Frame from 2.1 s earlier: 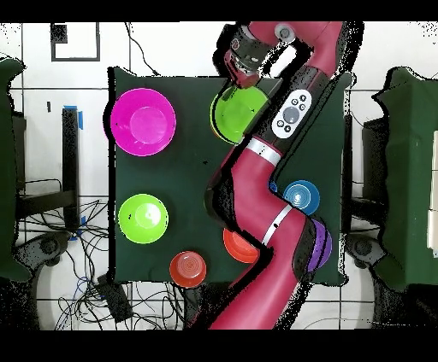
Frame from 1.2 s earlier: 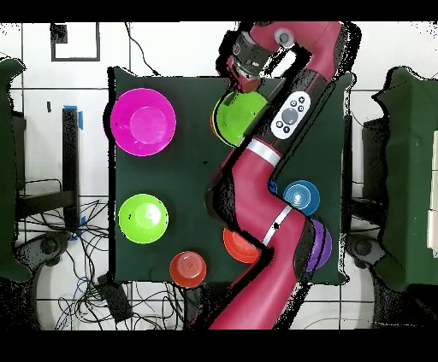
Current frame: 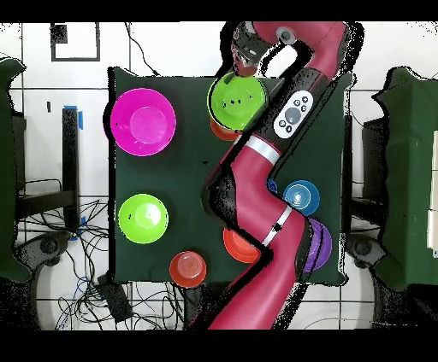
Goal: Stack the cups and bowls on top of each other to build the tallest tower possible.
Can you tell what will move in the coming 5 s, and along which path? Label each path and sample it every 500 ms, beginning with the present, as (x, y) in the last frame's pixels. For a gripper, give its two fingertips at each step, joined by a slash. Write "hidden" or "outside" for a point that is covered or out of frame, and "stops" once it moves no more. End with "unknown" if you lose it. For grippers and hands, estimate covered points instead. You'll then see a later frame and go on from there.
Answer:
green bowl: (237, 102) (236, 103) (236, 104) (236, 106) (234, 108) (233, 110) stops
gripper: (227, 79)/(227, 79) (227, 80)/(227, 80) (226, 81)/(226, 81) (226, 83)/(226, 83) (223, 86)/(223, 86) stops

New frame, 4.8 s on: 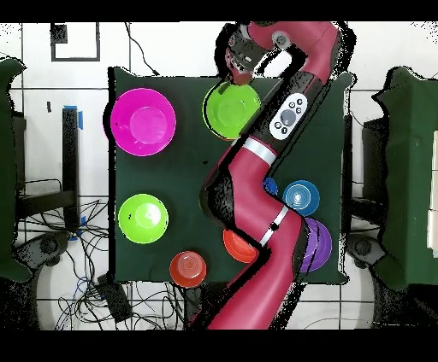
gripper: (221, 89)/(221, 89) (221, 89)/(221, 89) (222, 91)/(222, 91) (221, 90)/(223, 96) (219, 88)/(223, 99) (219, 88)/(223, 99) (220, 85)/(223, 96) (231, 71)/(234, 84) (262, 58)/(265, 73) (293, 59)/(297, 74) (316, 46)/(319, 61)

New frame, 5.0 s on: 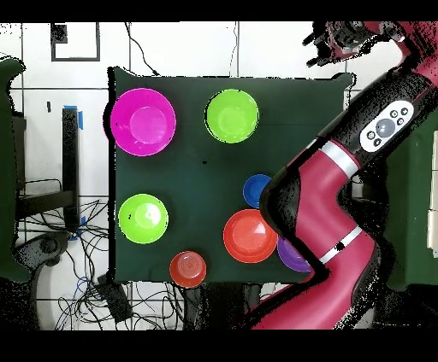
gripper: (317, 45)/(320, 61) (322, 32)/(325, 48) (317, 9)/(318, 27) outside/(308, 12) outside outside outside outside outside/(290, 7) outside/(290, 17) (291, 2)/(290, 19)

